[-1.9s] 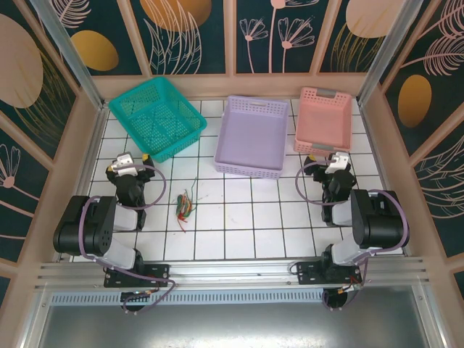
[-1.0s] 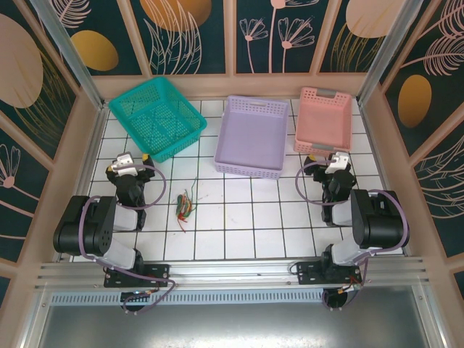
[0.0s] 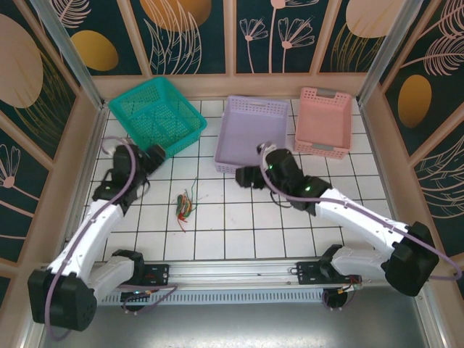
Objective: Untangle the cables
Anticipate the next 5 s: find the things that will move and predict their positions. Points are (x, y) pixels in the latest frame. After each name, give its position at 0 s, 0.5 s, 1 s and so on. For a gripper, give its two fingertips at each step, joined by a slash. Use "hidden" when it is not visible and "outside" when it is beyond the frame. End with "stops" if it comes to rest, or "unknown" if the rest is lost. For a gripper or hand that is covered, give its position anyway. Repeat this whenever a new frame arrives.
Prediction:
multicolored cable bundle: (185, 205) (185, 205) (185, 207) (198, 185) (212, 168) (220, 169) (230, 170) (239, 165) (241, 145) (229, 152) (229, 152)
red cable: (183, 212) (183, 212) (182, 214) (198, 192) (213, 176) (221, 176) (231, 176) (240, 170) (240, 152) (231, 159) (231, 159)
robot's left gripper: (143, 164)/(157, 150) (171, 199)/(181, 191) (175, 204)/(184, 198) (186, 191)/(187, 191) (211, 164)/(212, 163) (216, 162)/(216, 161) (219, 154)/(220, 153) (222, 157)/(222, 156) (211, 151)/(215, 126) (217, 157)/(222, 136) (222, 153)/(225, 140)
robot's right gripper: (239, 171)/(258, 168) (225, 194)/(240, 189) (224, 193)/(239, 189) (220, 193)/(235, 191) (216, 166)/(229, 173) (225, 164)/(234, 172) (242, 164)/(242, 165) (253, 171)/(253, 171) (251, 143)/(252, 144) (244, 146)/(244, 146) (241, 146)/(241, 146)

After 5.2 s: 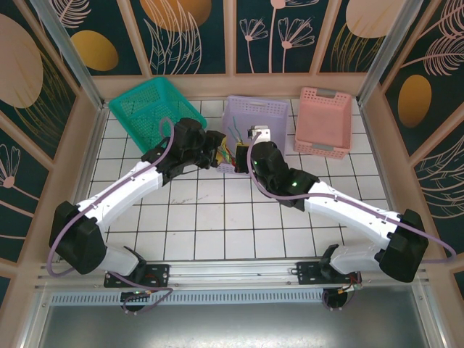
multicolored cable bundle: (229, 152) (228, 152) (238, 152) (241, 150) (243, 148) (245, 145) (247, 144) (249, 142) (250, 137) (249, 125) (252, 128)
red cable: (231, 159) (230, 158) (238, 159) (241, 156) (243, 152) (245, 148) (248, 147) (251, 146) (252, 141) (250, 133) (252, 135)
robot's left gripper: (222, 154)/(225, 140) (220, 156)/(223, 140) (224, 153)/(225, 151) (230, 150)/(231, 148) (231, 136)/(232, 134) (233, 138)/(234, 135) (234, 136)/(235, 133) (235, 137)/(237, 135) (238, 136)/(239, 134) (236, 118)/(237, 116) (239, 117)/(241, 115)
robot's right gripper: (240, 147)/(241, 147) (240, 146)/(241, 145) (248, 147)/(248, 147) (258, 165)/(258, 166) (248, 156)/(272, 159) (243, 146)/(266, 146) (243, 138)/(261, 140) (244, 136)/(253, 139) (253, 149)/(253, 151) (270, 114)/(274, 121) (253, 145)/(276, 123)

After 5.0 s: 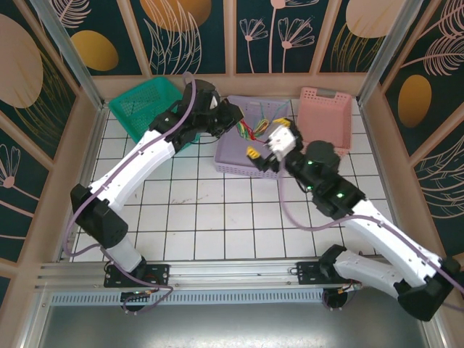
multicolored cable bundle: (252, 128) (251, 130) (245, 132) (243, 141) (248, 134) (248, 134) (249, 139) (253, 143) (248, 158) (222, 179) (191, 195)
red cable: (252, 135) (251, 136) (247, 133) (247, 138) (252, 134) (257, 138) (250, 159) (240, 191) (238, 198) stops
robot's left gripper: (239, 117)/(241, 115) (240, 121)/(242, 120) (242, 113)/(244, 111) (244, 114)/(245, 113) (243, 114)/(244, 112) (243, 115)/(245, 113) (246, 115)/(248, 113) (249, 114)/(251, 113) (247, 132)/(248, 130) (204, 167)/(206, 165) (179, 177)/(181, 176)
robot's right gripper: (252, 145)/(274, 123) (243, 146)/(255, 124) (245, 137)/(246, 135) (238, 147)/(239, 147) (241, 144)/(253, 139) (241, 140)/(254, 137) (235, 135)/(251, 126) (239, 137)/(241, 136) (238, 154)/(240, 154) (235, 172)/(249, 173) (235, 200)/(248, 197)

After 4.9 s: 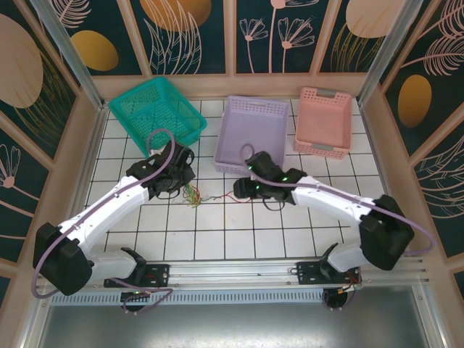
multicolored cable bundle: (192, 194) (186, 199) (186, 199) (186, 178) (205, 178) (210, 192) (195, 190) stops
red cable: (238, 198) (238, 198) (234, 198) (239, 196) (250, 175) (244, 159) (243, 153) (239, 151) (238, 150) (236, 141) (238, 129)
robot's left gripper: (183, 176)/(185, 175) (176, 181)/(178, 180) (177, 182)/(179, 180) (175, 162)/(177, 160) (193, 161)/(195, 160) (202, 175)/(210, 165) (205, 155)/(214, 144) (215, 153)/(221, 142) (226, 155)/(231, 146) (225, 156)/(225, 155) (217, 153)/(217, 153)
robot's right gripper: (238, 190)/(251, 189) (230, 202)/(242, 195) (227, 198)/(228, 198) (238, 195)/(238, 195) (247, 175)/(247, 175) (244, 157)/(244, 157) (242, 150)/(242, 150) (238, 148)/(238, 148) (236, 146)/(236, 146) (239, 130)/(239, 130) (242, 115)/(242, 115)

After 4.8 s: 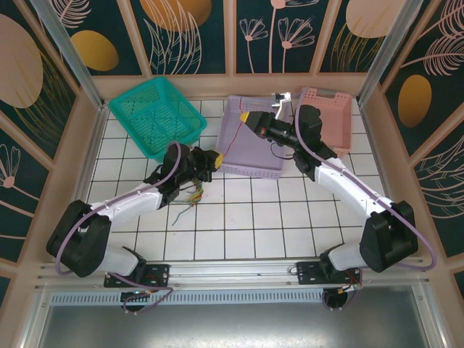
red cable: (236, 130) (240, 126) (244, 121) (240, 123) (235, 127) (230, 131) (228, 131) (225, 131) (216, 117) (173, 106) (174, 120)
robot's left gripper: (221, 156)/(221, 155) (215, 154)/(214, 145) (209, 94)/(216, 85) (218, 111)/(230, 106) (224, 114)/(224, 114) (214, 105)/(215, 104) (215, 114)/(225, 109) (221, 110)/(221, 110) (208, 96)/(208, 96) (158, 86)/(158, 86) (149, 116)/(156, 108)
robot's right gripper: (242, 116)/(242, 116) (245, 114)/(245, 114) (242, 109)/(242, 109) (232, 122)/(232, 122) (229, 122)/(229, 123) (229, 125)/(229, 125) (224, 123)/(225, 123) (223, 122)/(223, 122) (227, 119)/(235, 125) (241, 112)/(251, 117) (243, 118)/(253, 123)

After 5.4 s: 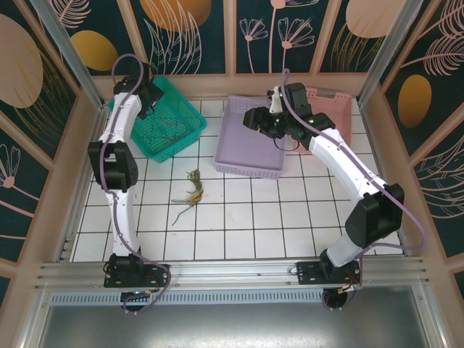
multicolored cable bundle: (194, 190) (194, 190) (194, 191) (194, 191) (203, 185) (227, 170) (234, 171) (233, 172) (233, 173) (233, 174) (236, 179)
robot's left gripper: (143, 111)/(155, 96) (171, 163)/(182, 151) (187, 191)/(203, 184) (193, 193)/(200, 192) (215, 171)/(216, 171) (235, 168)/(235, 168) (240, 170)/(241, 171) (237, 175)/(239, 175) (238, 176)/(240, 176) (238, 178)/(240, 178) (239, 183)/(241, 184)
robot's right gripper: (244, 121)/(255, 126) (237, 162)/(247, 161) (232, 174)/(242, 172) (242, 161)/(252, 161) (259, 162)/(268, 166) (244, 146)/(251, 151) (240, 150)/(244, 153) (243, 151)/(248, 156) (238, 152)/(242, 155) (242, 156)/(242, 156) (251, 163)/(252, 163)

